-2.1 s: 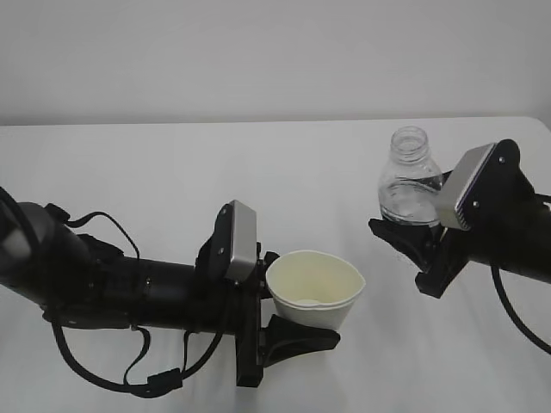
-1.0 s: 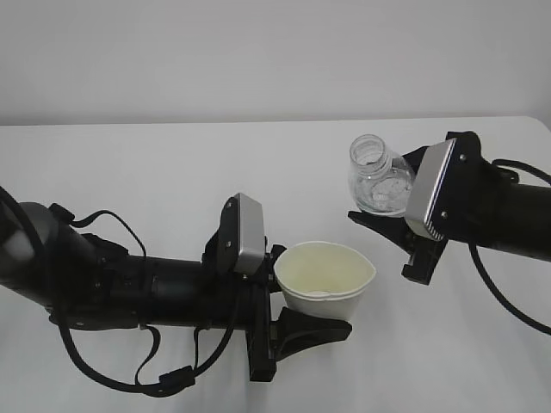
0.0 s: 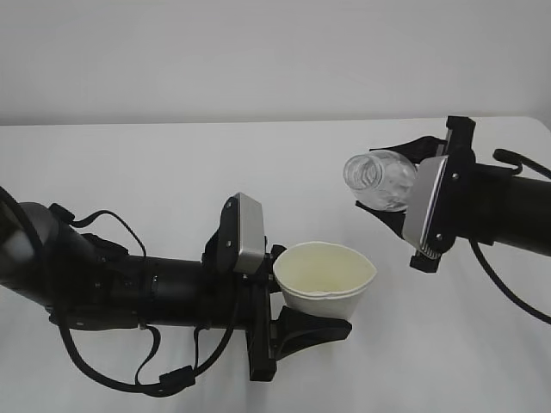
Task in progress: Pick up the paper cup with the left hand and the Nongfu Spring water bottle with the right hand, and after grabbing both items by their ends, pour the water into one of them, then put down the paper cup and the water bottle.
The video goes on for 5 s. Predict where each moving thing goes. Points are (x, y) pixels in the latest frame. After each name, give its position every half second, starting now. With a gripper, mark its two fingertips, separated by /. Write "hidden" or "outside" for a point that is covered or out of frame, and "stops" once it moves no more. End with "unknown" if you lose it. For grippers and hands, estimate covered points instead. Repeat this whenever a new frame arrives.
white paper cup: (324, 286) (324, 287) (325, 290) (325, 294) (329, 299) (330, 297) (331, 296) (332, 294) (333, 289) stops
clear plastic water bottle: (386, 180) (387, 174) (390, 170) (391, 171) (390, 174) (390, 168) (390, 163) (390, 158) (390, 154) stops
robot's left gripper: (336, 289)/(346, 327) (336, 289)/(346, 327) (337, 292)/(346, 331) (338, 296)/(346, 337) (342, 300)/(349, 342) (340, 292)/(350, 331) (340, 291)/(349, 330) (345, 296)/(354, 336) (345, 291)/(356, 329) stops
robot's right gripper: (362, 199)/(373, 156) (363, 187)/(374, 144) (367, 180)/(377, 136) (370, 177)/(378, 135) (371, 177)/(376, 135) (368, 166)/(374, 124) (368, 164)/(373, 122) (368, 160)/(373, 118) (368, 157)/(373, 115) stops

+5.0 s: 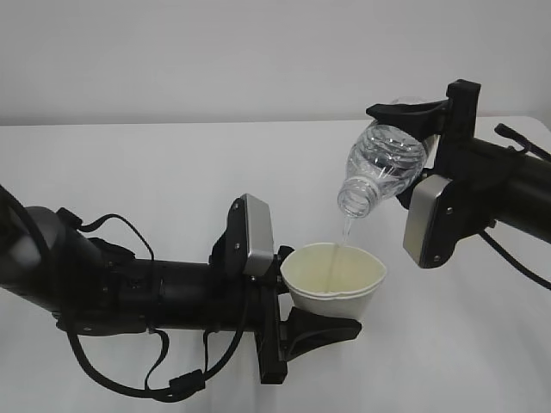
robot's right gripper: (368, 154)/(374, 112) (368, 153)/(374, 112) (368, 153)/(374, 111) (368, 153)/(374, 111) (367, 150)/(374, 108) (366, 146)/(374, 104) (367, 144)/(375, 102) stops

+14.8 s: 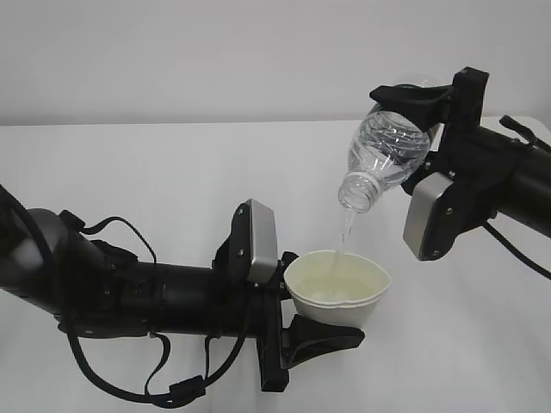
robot's left gripper: (348, 296)/(359, 335) (348, 296)/(359, 335) (348, 294)/(358, 333) (348, 293)/(358, 332) (348, 293)/(358, 332) (346, 286)/(358, 323) stops

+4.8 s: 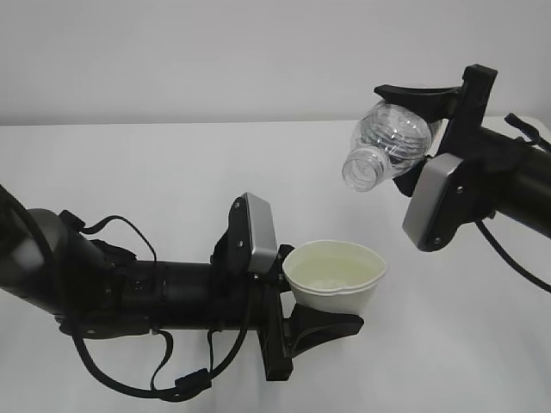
white paper cup: (334, 284) (334, 284) (334, 284) (333, 281) (332, 278) (331, 274) (330, 271) (329, 267) (327, 263) (325, 256) (323, 251)
clear plastic water bottle: (395, 136) (404, 132) (424, 125) (446, 123) (467, 121) (470, 149) (467, 186) (454, 191) (446, 195) stops
robot's left gripper: (345, 285)/(358, 322) (345, 285)/(357, 322) (345, 285)/(357, 322) (344, 282)/(357, 318) (343, 280)/(357, 315) (342, 276)/(356, 311) (341, 273)/(355, 307) (340, 270)/(355, 303) (338, 265)/(354, 297) (335, 259)/(352, 290) (332, 252)/(350, 282)
robot's right gripper: (369, 136)/(382, 92) (369, 142)/(391, 98) (383, 139)/(414, 102) (398, 145)/(434, 117) (419, 141)/(458, 123) (426, 161)/(464, 148) (427, 196)/(463, 189) (417, 203)/(452, 196) (412, 204)/(446, 197) (409, 205)/(443, 198) (405, 207)/(445, 198)

